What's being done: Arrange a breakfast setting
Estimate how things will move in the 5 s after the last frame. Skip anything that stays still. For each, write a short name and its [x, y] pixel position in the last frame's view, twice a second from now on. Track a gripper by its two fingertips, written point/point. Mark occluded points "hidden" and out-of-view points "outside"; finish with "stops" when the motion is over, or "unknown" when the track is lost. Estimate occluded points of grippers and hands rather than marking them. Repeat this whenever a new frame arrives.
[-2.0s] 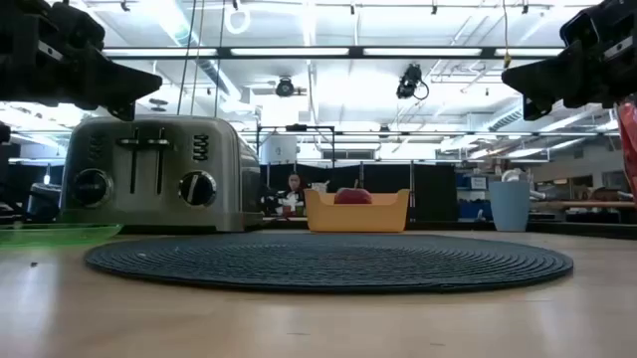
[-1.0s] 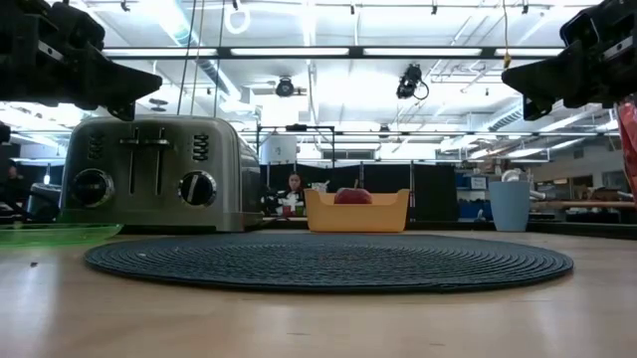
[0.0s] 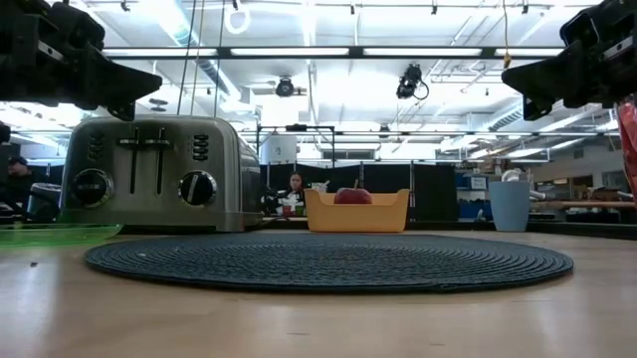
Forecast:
robot's left gripper: [163, 83]/[161, 82] [163, 83]/[161, 81] [165, 80]/[164, 79] [163, 17]/[162, 15] outside outside outside outside outside outside outside
robot's right gripper: [488, 76]/[487, 77] [488, 68]/[487, 69] [486, 51]/[485, 52] [478, 11]/[478, 13] outside outside outside outside outside outside outside

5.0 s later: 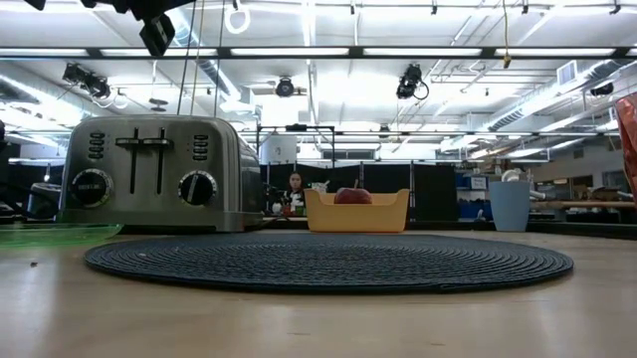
blue patterned bowl: hidden hidden hidden hidden hidden hidden hidden [333, 193] [325, 205] [321, 210] [320, 210]
robot's right gripper: outside outside outside outside outside outside [359, 163]/[357, 163] [366, 203]/[363, 203] [362, 219]/[358, 218] [348, 212]/[334, 207] [338, 124]/[327, 125]

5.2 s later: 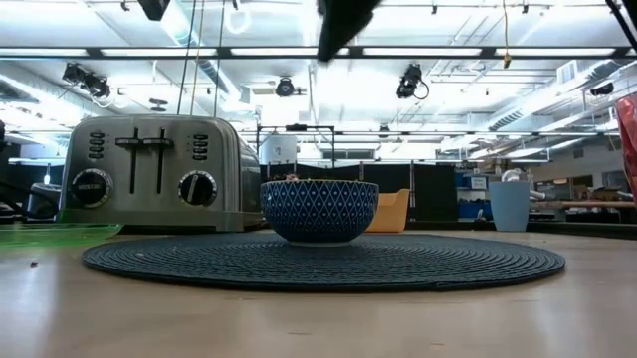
robot's right gripper: [318, 58]/[316, 65] outside outside [394, 11]/[398, 19] [373, 60]/[379, 64] [361, 54]/[369, 60] [387, 21]/[396, 36] outside/[411, 17] outside/[412, 18] outside outside

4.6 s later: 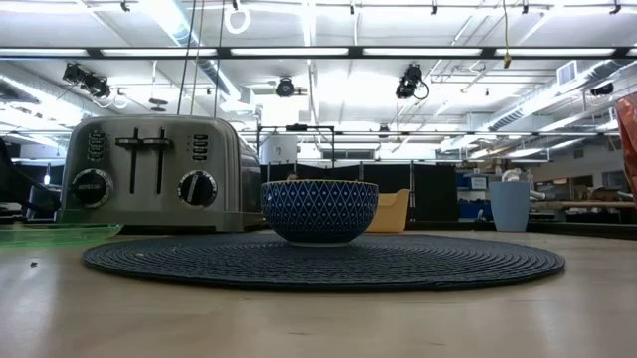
Honey Bunches of Oats cereal box: hidden [45, 99] [80, 61] [114, 22] hidden hidden hidden hidden hidden hidden hidden
robot's right gripper: outside outside outside outside/[384, 50] outside outside outside outside outside outside outside

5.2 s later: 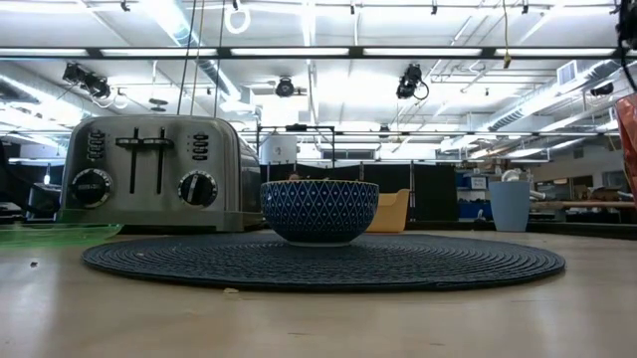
Honey Bunches of Oats cereal box: hidden hidden [483, 15] [480, 52] [472, 62] [463, 66] [458, 65] [462, 65] [453, 68] [444, 67] [434, 69]
robot's right gripper: outside outside outside outside/[555, 11] outside/[534, 13] outside/[515, 16] outside/[508, 20] outside/[507, 16] outside/[493, 16] outside/[483, 10] outside/[476, 7]

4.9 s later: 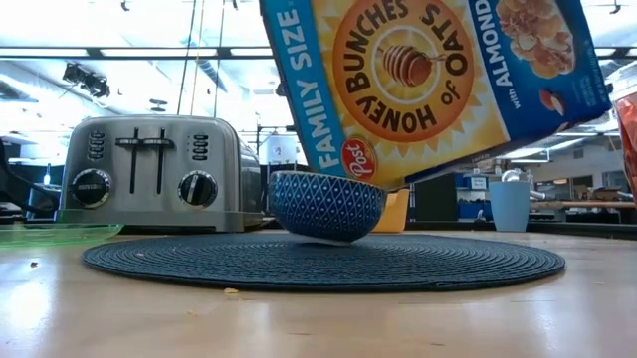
Honey Bunches of Oats cereal box: [434, 72] [436, 58] [432, 60] [428, 60] [426, 60] [426, 58] [431, 55] [437, 54] [438, 57] [439, 57] [445, 49]
robot's right gripper: outside/[477, 13] outside outside outside outside outside outside outside outside outside outside

